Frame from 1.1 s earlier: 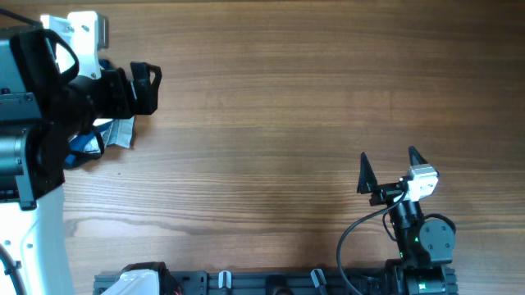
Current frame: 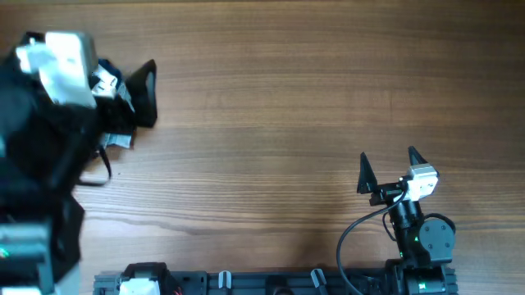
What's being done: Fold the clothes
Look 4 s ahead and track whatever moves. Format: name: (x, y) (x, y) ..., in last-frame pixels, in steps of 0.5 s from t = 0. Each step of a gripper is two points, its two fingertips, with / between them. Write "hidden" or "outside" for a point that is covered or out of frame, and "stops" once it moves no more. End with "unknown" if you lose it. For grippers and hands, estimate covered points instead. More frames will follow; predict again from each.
robot's left gripper: (89, 54)/(152, 62) (125, 124)/(177, 134) (139, 144)/(186, 154) (151, 154)/(193, 162) stops

